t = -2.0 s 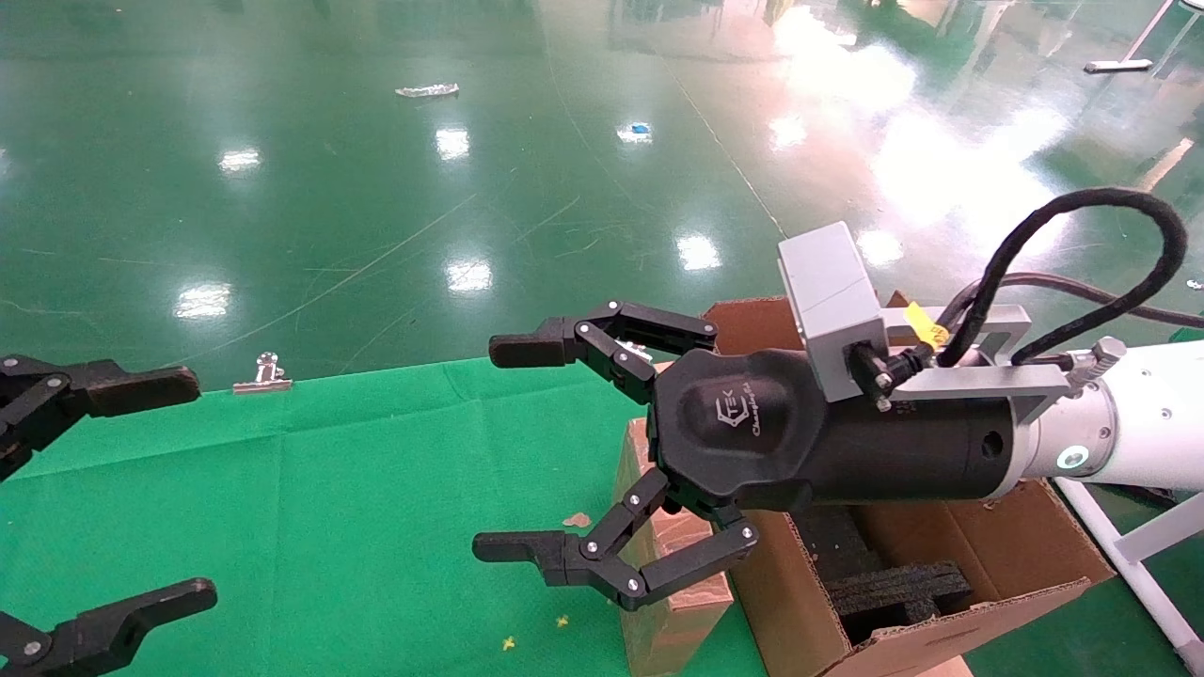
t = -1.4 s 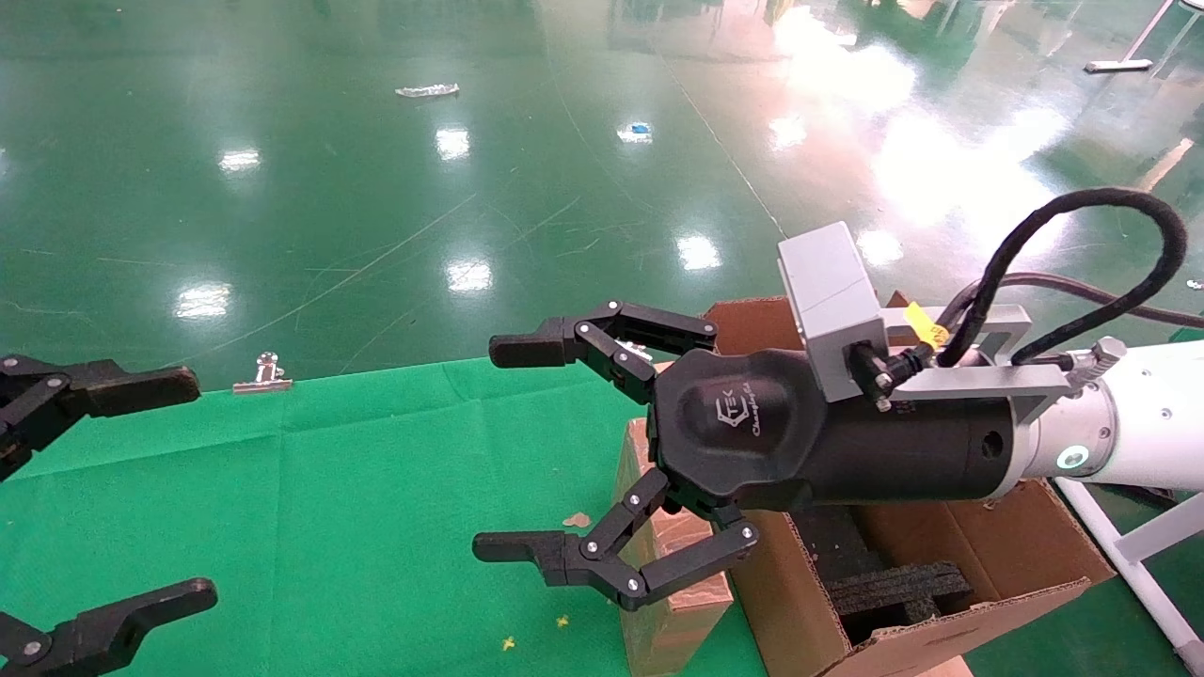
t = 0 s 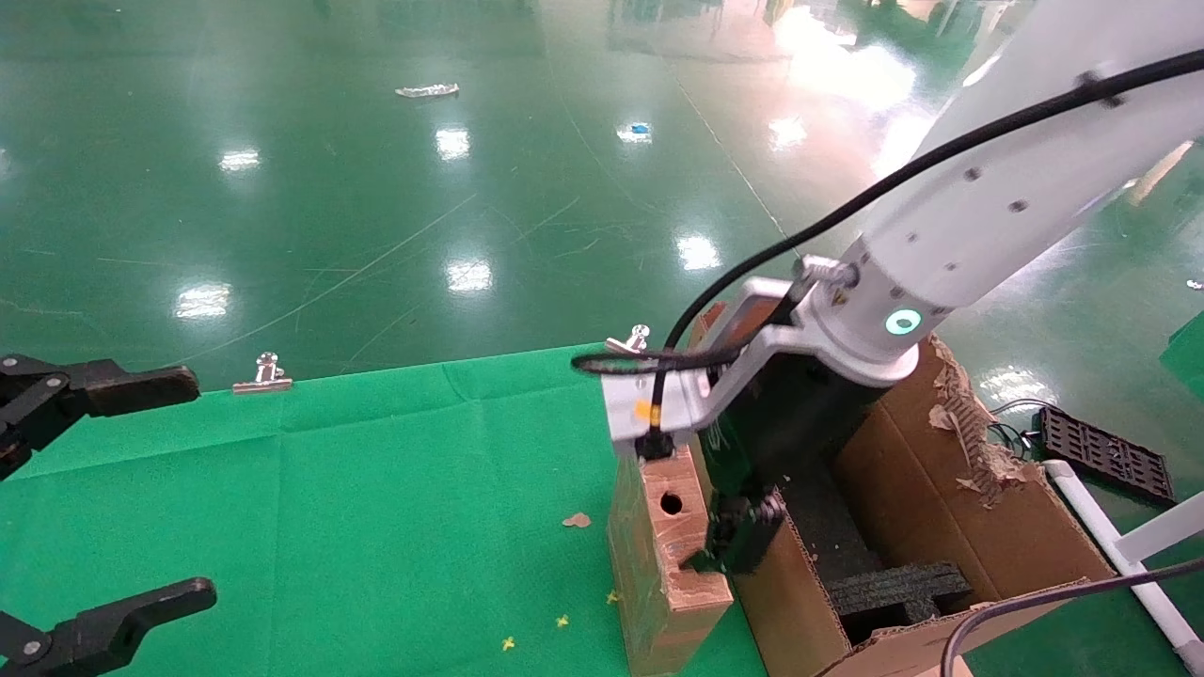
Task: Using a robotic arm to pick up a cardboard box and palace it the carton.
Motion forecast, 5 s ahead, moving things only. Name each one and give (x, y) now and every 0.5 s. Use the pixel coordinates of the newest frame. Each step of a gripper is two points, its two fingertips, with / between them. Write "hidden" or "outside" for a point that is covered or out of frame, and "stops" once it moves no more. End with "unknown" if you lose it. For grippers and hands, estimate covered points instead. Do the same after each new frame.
small brown cardboard box: (664, 547) (664, 547) (664, 547) (664, 547) (666, 487) (669, 411) (671, 335) (867, 276) (969, 346) (956, 455) (922, 478)
robot's left gripper: outside/(43, 476) outside/(43, 476) outside/(43, 476) outside/(43, 476) outside/(44, 476) (65, 669)/(57, 484) (94, 617)/(87, 511) (104, 574)/(102, 542) (105, 563)/(104, 553) (104, 575)/(102, 542) (93, 619)/(86, 509)
robot's right gripper: (672, 561)/(650, 468) (685, 543)/(686, 456) (651, 534)/(699, 482) (646, 558)/(697, 509) (662, 568)/(708, 521) (678, 559)/(707, 528) (688, 421)/(701, 409) (874, 245)/(887, 237) (961, 376)/(975, 372) (971, 457)/(985, 453) (928, 486)/(939, 483)

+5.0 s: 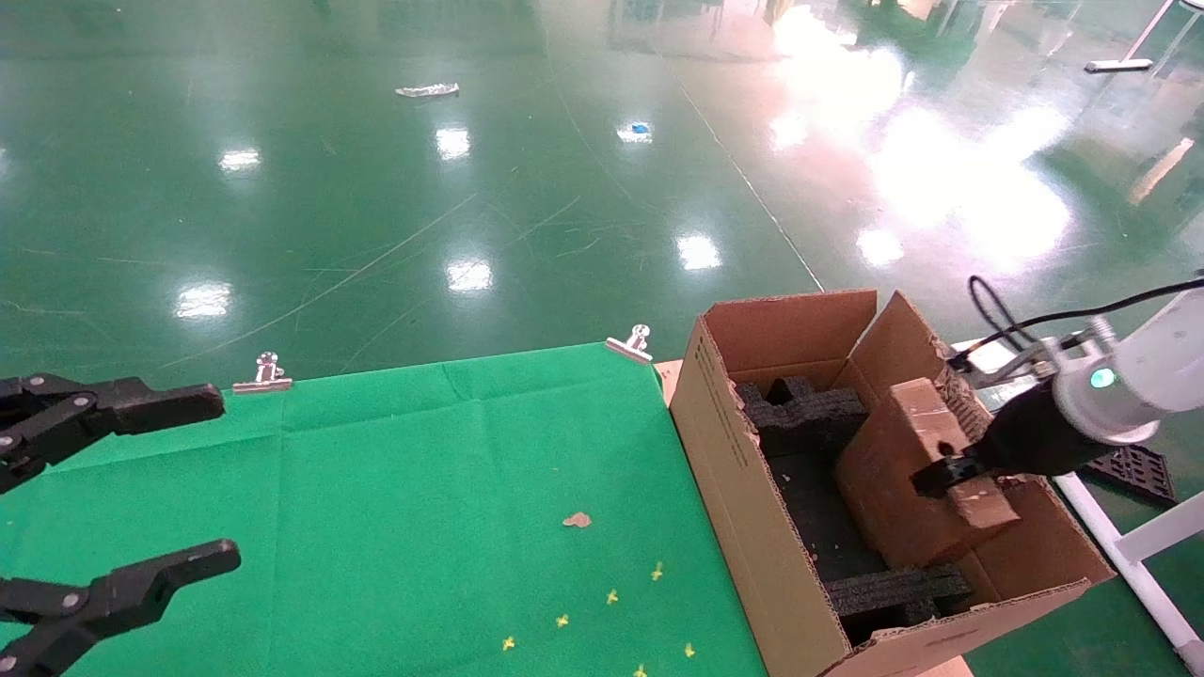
small brown cardboard box: (922, 478) (901, 483) (885, 493) (869, 502) (860, 508) stops
robot's left gripper: (93, 619)/(86, 509) (65, 670)/(57, 484) outside/(43, 476) stops
robot's right gripper: (928, 486)/(939, 483) (903, 498)/(913, 495) (913, 501)/(926, 497) (912, 478)/(940, 469) (899, 295)/(948, 271) (892, 170)/(956, 128) (753, 235)/(799, 186) (626, 326)/(657, 261) (538, 422)/(558, 328) (502, 529)/(510, 387) (502, 563)/(507, 403)

